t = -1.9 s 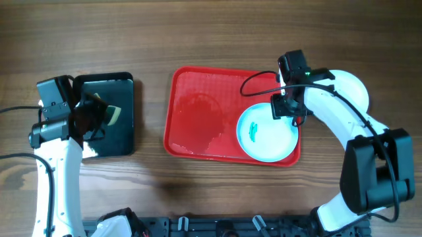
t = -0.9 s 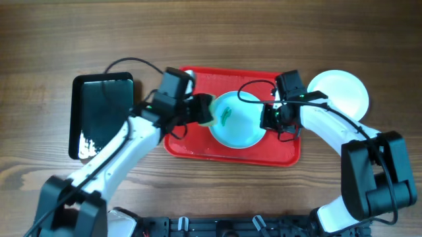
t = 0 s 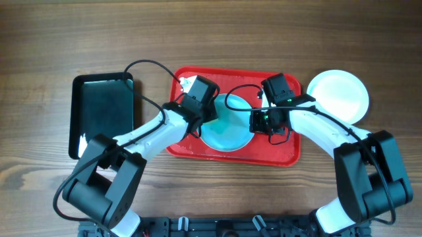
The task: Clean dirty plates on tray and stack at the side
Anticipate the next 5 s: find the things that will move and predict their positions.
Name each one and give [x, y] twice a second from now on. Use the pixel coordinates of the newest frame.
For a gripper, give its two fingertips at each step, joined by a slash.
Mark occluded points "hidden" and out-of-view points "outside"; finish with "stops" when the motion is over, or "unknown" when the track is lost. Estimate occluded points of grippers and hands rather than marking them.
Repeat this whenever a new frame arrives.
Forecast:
light blue plate: [226, 122] [226, 125] [224, 120] [219, 98] [221, 89] [299, 84] [324, 87] [331, 93] [337, 97] stops
green and yellow sponge: [210, 113] [217, 125] hidden [106, 112] [106, 113] [106, 114] [107, 112] [108, 111] [109, 109] hidden hidden
robot's left gripper: [207, 108]/[207, 108] [213, 121]/[213, 121] [156, 86]/[156, 86] [100, 112]/[100, 112] [100, 111]/[100, 111] [100, 112]/[100, 112] [100, 112]/[100, 112] [100, 112]/[101, 111] [107, 104]/[107, 104] [97, 113]/[106, 99] [139, 84]/[159, 74]
robot's right gripper: [253, 128]/[254, 128] [254, 129]/[254, 129] [251, 117]/[251, 117] [244, 85]/[245, 85] [237, 73]/[237, 72] [328, 89]/[328, 89] [372, 104]/[378, 109] [293, 105]/[307, 108] [290, 114]/[301, 116] [266, 107]/[282, 107] [261, 106]/[279, 107]

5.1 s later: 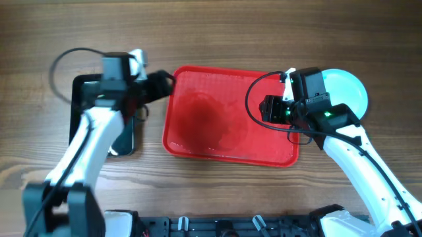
red tray: [232, 116] [232, 112] [230, 99] [230, 99] [230, 98] [229, 98] [229, 98] [230, 99] [232, 101] stops
robot's left gripper: [155, 87]/[176, 81] [168, 98]/[177, 97] [167, 100]/[168, 100] [166, 99]/[166, 99] [158, 95]/[180, 95] [157, 105]/[185, 100] stops
robot's right gripper: [260, 107]/[279, 108] [259, 109]/[277, 110] [259, 109]/[277, 111] [258, 109]/[278, 111] [265, 92]/[282, 94] [269, 101]/[292, 102] [273, 92]/[302, 91] [292, 98]/[292, 98] [289, 125]/[289, 125] [289, 140]/[289, 140] [288, 128]/[291, 129]

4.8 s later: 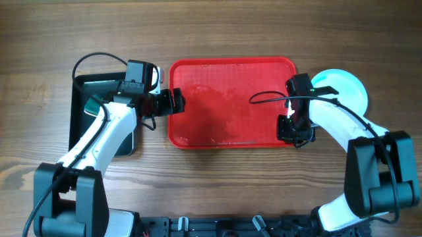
robot's left gripper: [156, 107]/[185, 102] [151, 102]/[181, 97] [151, 102]/[181, 97] [151, 102]/[181, 97] [151, 102]/[181, 97] [151, 102]/[181, 97] [151, 102]/[181, 97] [137, 130]/[166, 126] [123, 131]/[153, 129] [116, 125]/[149, 126] [113, 124]/[148, 127]
robot's right gripper: [286, 140]/[286, 140] [296, 136]/[331, 138] [314, 146]/[340, 157] [310, 132]/[340, 131] [299, 121]/[329, 120] [307, 121]/[344, 119] stops

